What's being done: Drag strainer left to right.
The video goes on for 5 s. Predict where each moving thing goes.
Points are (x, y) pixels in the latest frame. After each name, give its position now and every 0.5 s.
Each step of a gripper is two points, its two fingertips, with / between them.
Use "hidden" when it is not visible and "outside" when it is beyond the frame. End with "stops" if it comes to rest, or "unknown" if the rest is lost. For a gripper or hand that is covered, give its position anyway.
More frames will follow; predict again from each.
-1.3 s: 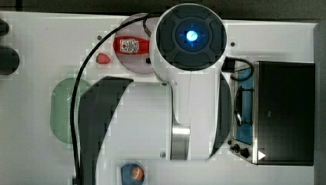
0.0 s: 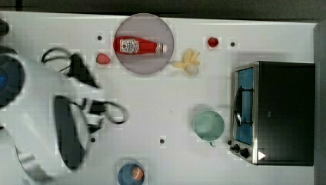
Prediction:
green oval strainer: (74, 110) (74, 110) (74, 110) (77, 111) (81, 111) (94, 109) (116, 109) (138, 108) (158, 108) (167, 109) (174, 110)
robot gripper: (101, 107)/(97, 127) (75, 110)/(71, 128) (78, 109)/(75, 123) (93, 107)/(91, 116) (101, 106)/(100, 113) (114, 106)/(113, 113) (136, 105)/(135, 112) (158, 105)/(157, 111) (178, 104)/(177, 111) (185, 104)/(184, 111) (193, 103)/(192, 112)

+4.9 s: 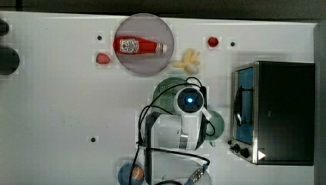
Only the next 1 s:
robot gripper: (191, 103)/(190, 111) (199, 104)/(198, 116) (208, 105)/(207, 121)

